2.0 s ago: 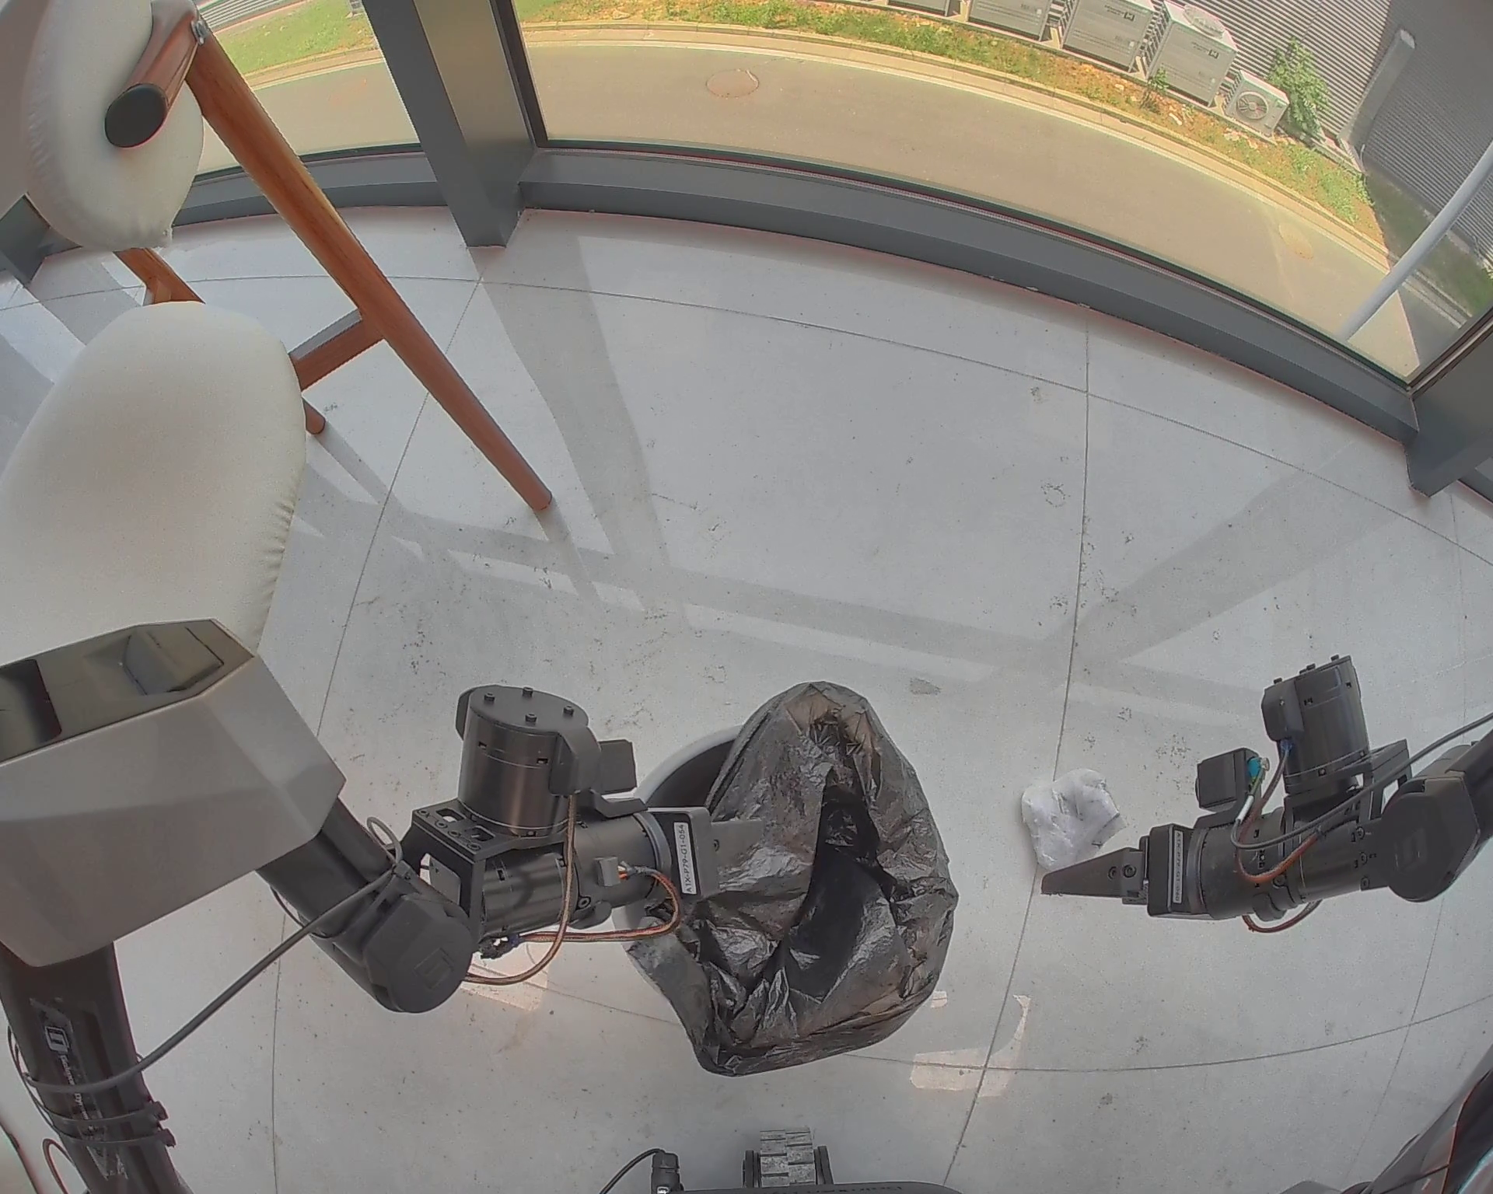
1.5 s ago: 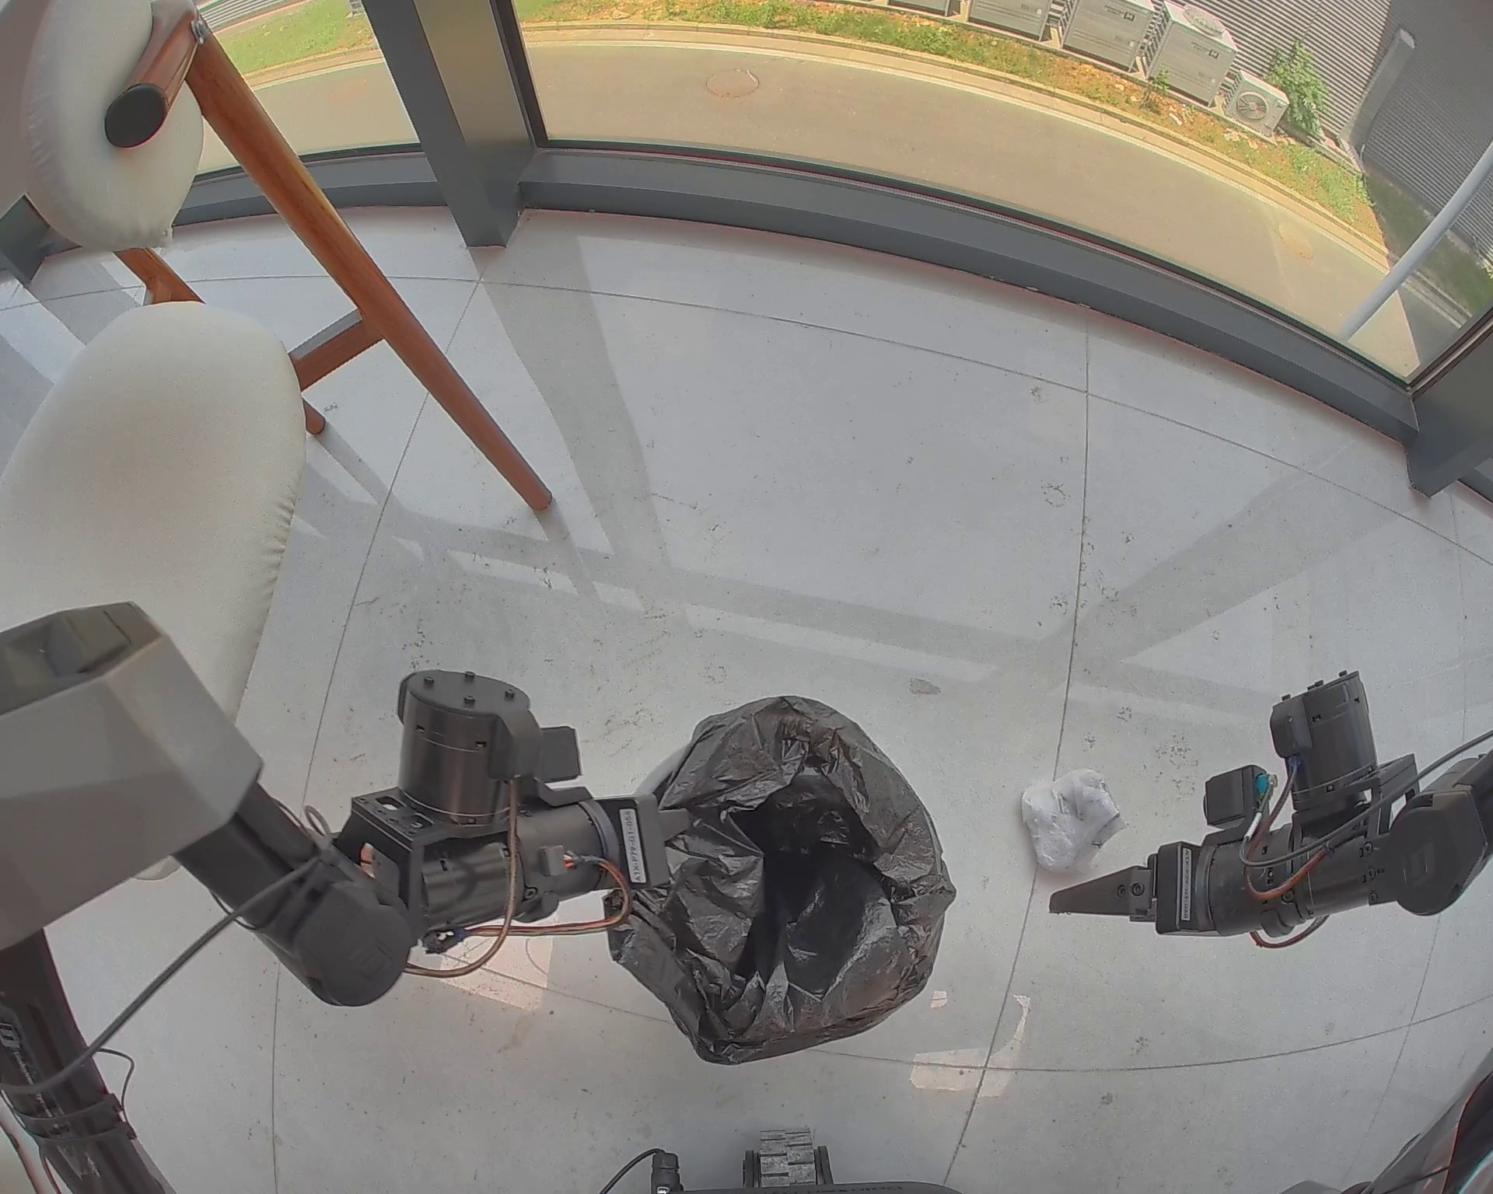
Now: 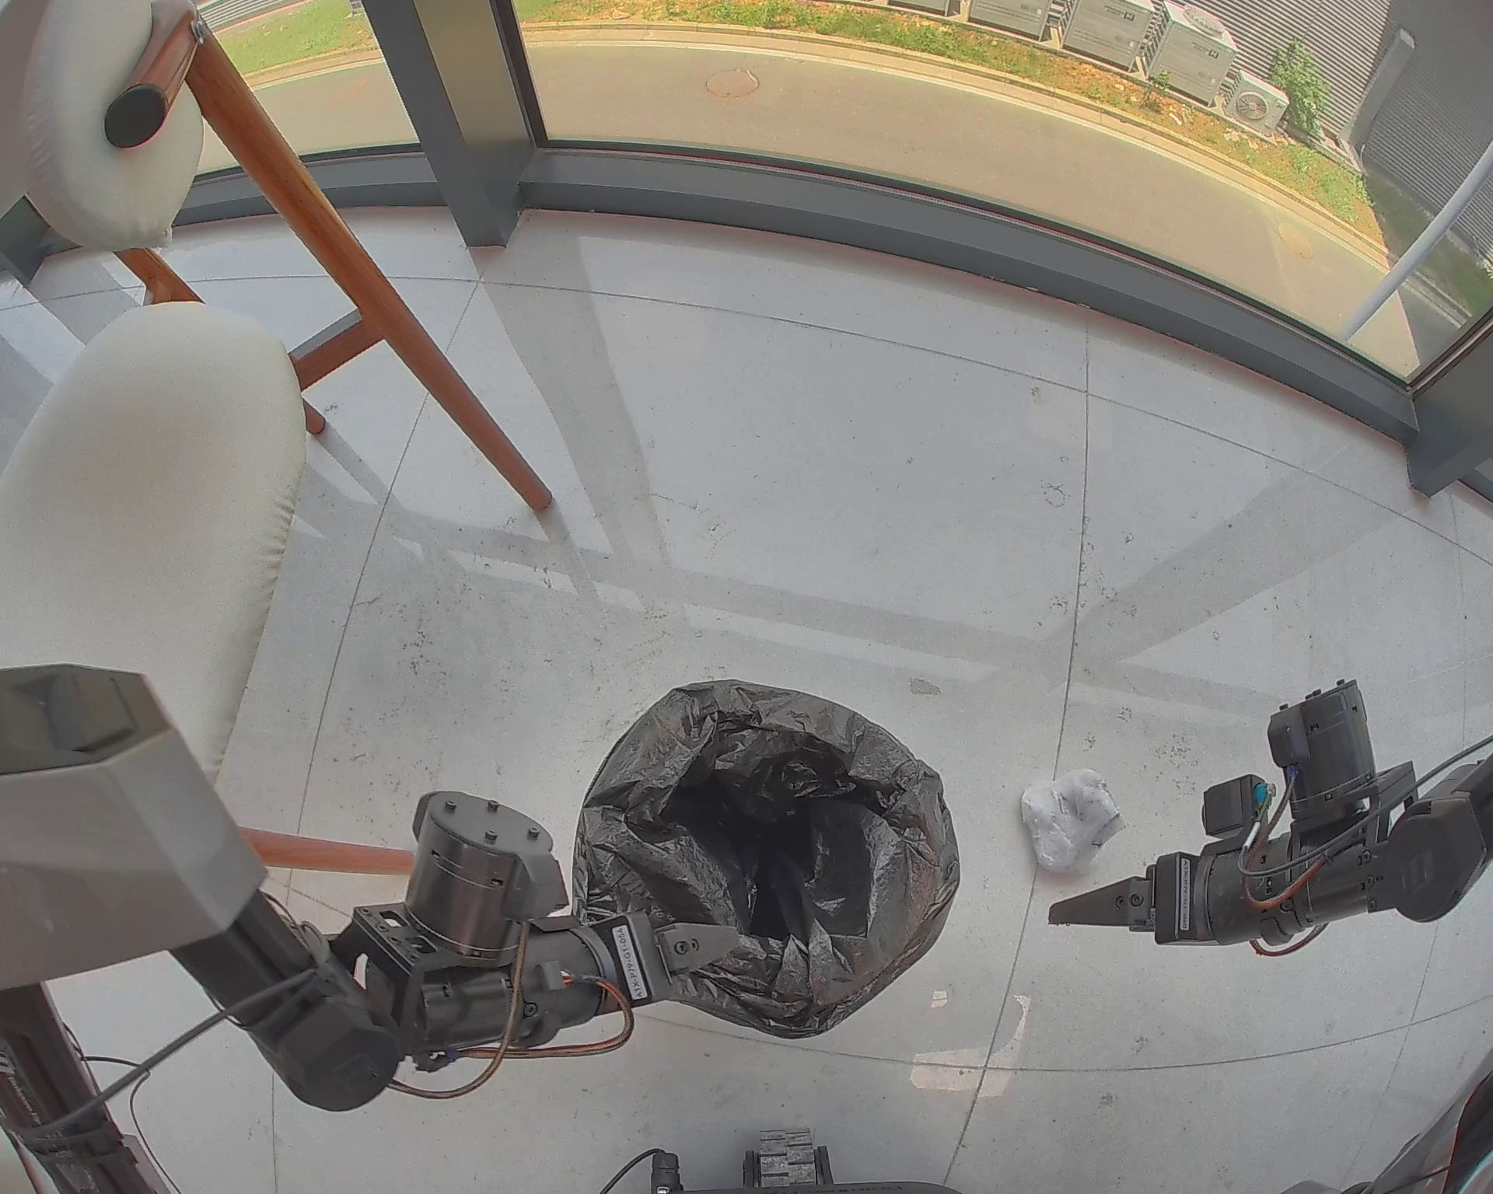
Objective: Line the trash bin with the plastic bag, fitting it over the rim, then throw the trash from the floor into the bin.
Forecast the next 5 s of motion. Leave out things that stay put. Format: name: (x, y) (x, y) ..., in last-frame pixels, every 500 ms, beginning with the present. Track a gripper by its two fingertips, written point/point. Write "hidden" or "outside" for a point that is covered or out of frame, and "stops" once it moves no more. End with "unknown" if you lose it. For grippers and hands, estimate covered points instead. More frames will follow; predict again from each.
black plastic bag: (768, 856) (766, 861) (758, 863) (752, 860) (749, 856) (754, 853) (744, 841) (682, 771) (599, 713) (587, 742) (598, 790)
crumpled white paper: (1068, 821) (1068, 821) (1068, 821) (1068, 821) (1068, 821) (1068, 821) (1061, 812) (1016, 764) (956, 723) (946, 745) (949, 783)
robot's left gripper: (622, 974)/(730, 942) (675, 982)/(680, 981) (620, 999)/(626, 998) (528, 1004)/(633, 968) (471, 964)/(562, 914) (513, 996)/(607, 957) (499, 891)/(560, 820) (489, 837)/(554, 776) (464, 777)/(540, 730) (462, 769)/(540, 722) (451, 759)/(529, 709)
robot's right gripper: (1054, 922)/(1134, 929) (1057, 929)/(1136, 934) (1054, 927)/(1131, 931) (1056, 927)/(1132, 931) (1056, 931)/(1133, 935) (1070, 913)/(1145, 921) (1102, 800)/(1173, 825) (1073, 777)/(1151, 785) (989, 753)/(1072, 753) (967, 742)/(1049, 737) (951, 768)/(1029, 760)

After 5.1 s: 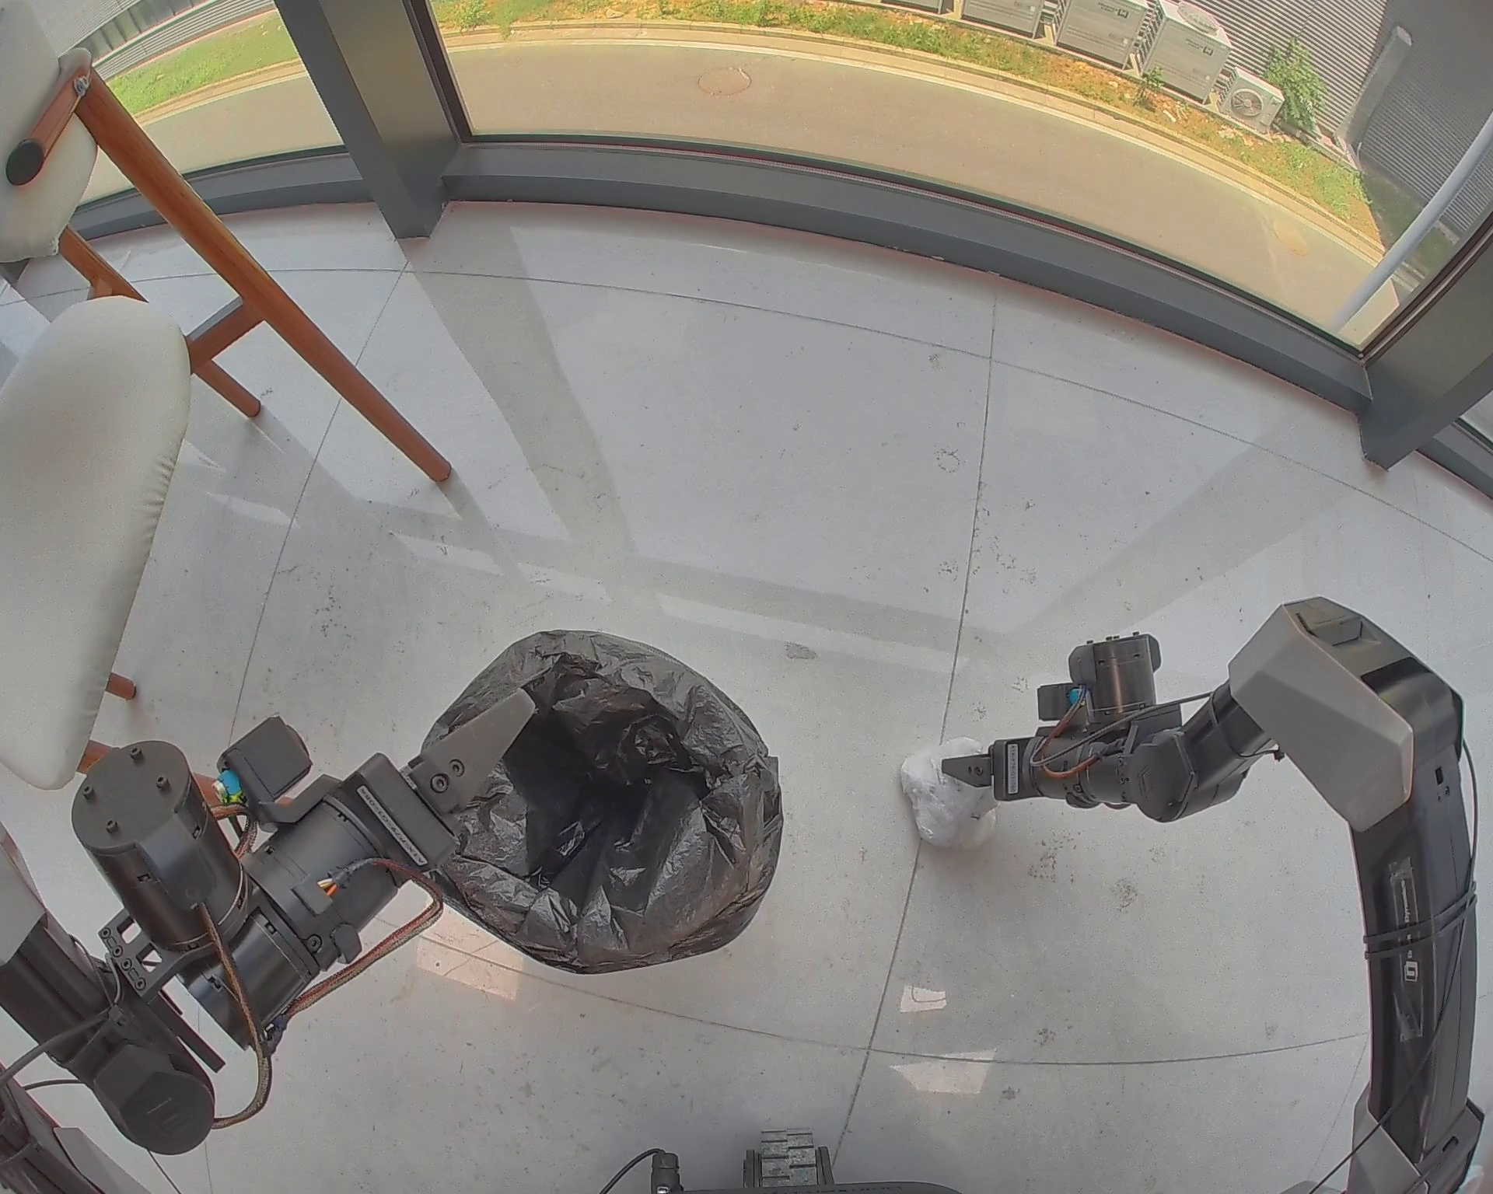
black plastic bag: (600, 800) (600, 800) (598, 799) (608, 799) (688, 805) (764, 812) stops
crumpled white paper: (949, 791) (966, 777) (970, 753) (864, 875) (754, 882) (782, 843) (765, 793) stops
robot's left gripper: (445, 757)/(523, 706) (436, 750)/(512, 696) (430, 752)/(506, 698) (414, 747)/(501, 705) (409, 755)/(497, 715) (411, 753)/(498, 712) (420, 757)/(506, 717) (443, 796)/(530, 789) (263, 711)/(331, 757) (182, 863)/(260, 914) (71, 948)/(141, 978)
robot's right gripper: (945, 771)/(1023, 763) (983, 767)/(989, 767) (1001, 703)/(1008, 704) (876, 876)/(885, 875) (763, 859)/(773, 857) (801, 821)/(823, 820) (855, 742)/(955, 755) (1162, 696)/(1237, 727) (1375, 750)/(1435, 748) (1439, 813)/outside (1432, 905)/outside

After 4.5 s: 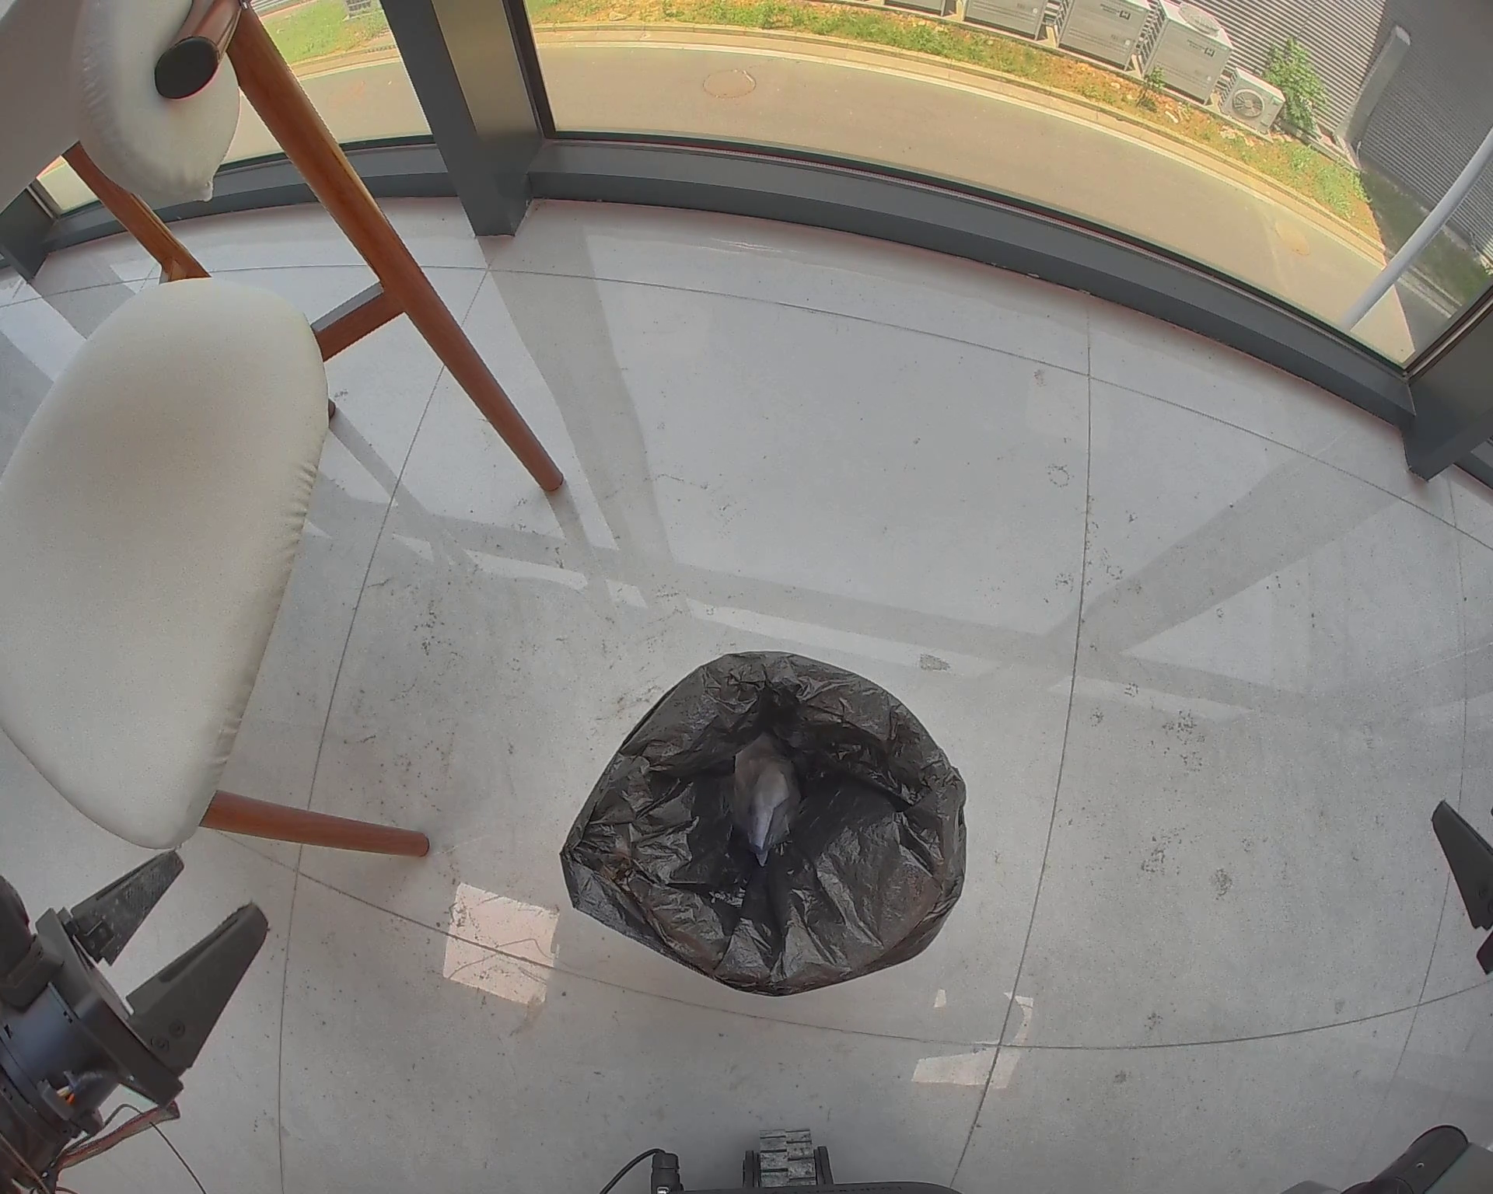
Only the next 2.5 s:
robot's left gripper: (182, 863)/(260, 914) (71, 948)/(141, 978) (88, 1035)/(190, 1090) (107, 1039)/(214, 1110) (81, 1024)/(188, 1082) (83, 1007)/(192, 1070)
robot's right gripper: (1439, 813)/outside (1432, 905)/outside (1404, 994)/(1483, 943) stops

